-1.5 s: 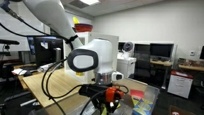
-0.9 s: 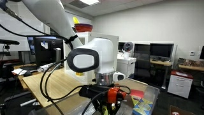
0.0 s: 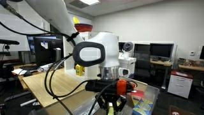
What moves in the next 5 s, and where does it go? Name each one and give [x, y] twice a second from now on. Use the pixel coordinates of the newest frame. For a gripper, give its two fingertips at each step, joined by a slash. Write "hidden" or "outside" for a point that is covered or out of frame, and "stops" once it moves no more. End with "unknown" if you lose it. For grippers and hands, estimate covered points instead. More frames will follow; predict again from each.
yellow-green block: [111, 114] [112, 110] [114, 106] [115, 101] [116, 94] [116, 87] [116, 80] [114, 73] stops
gripper: outside [117, 112]/[111, 111] [118, 106]/[113, 106] [121, 101]/[115, 101] [124, 94]/[118, 94] [122, 88]/[116, 88] [119, 79]/[114, 79] [117, 72]/[112, 73] stops

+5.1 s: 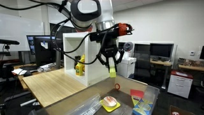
yellow-green block: [113, 72] [111, 67] [109, 62] [107, 56] [105, 50] [103, 44] [101, 40] [99, 35] [97, 32] [96, 29] [95, 26]
gripper: [116, 72]/[111, 72] [116, 68]/[110, 69] [113, 62]/[107, 62] [111, 57]/[106, 58] [107, 50]/[102, 51] [106, 45]/[101, 46] [103, 41]/[98, 42] [101, 37]/[97, 38] [99, 34]/[95, 35] [98, 31]/[94, 33] [97, 28]/[93, 29]

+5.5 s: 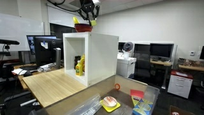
yellow-green block: [93, 23] [91, 21] [89, 19] [86, 18] [84, 19] stops
gripper: [95, 25]/[91, 26] [93, 23]/[89, 24] [91, 20]/[88, 22] [87, 20]/[84, 21] [86, 20]/[82, 21] stops

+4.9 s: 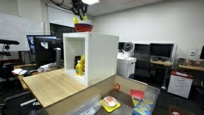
yellow-green block: [84, 18] [84, 21] [83, 22] [83, 23] hidden hidden hidden hidden hidden hidden hidden
gripper: [85, 19]/[82, 20] [85, 22]/[82, 23] [84, 23]/[81, 24] [84, 23]/[81, 24] [86, 22]/[79, 24] [91, 18]/[82, 21] stops

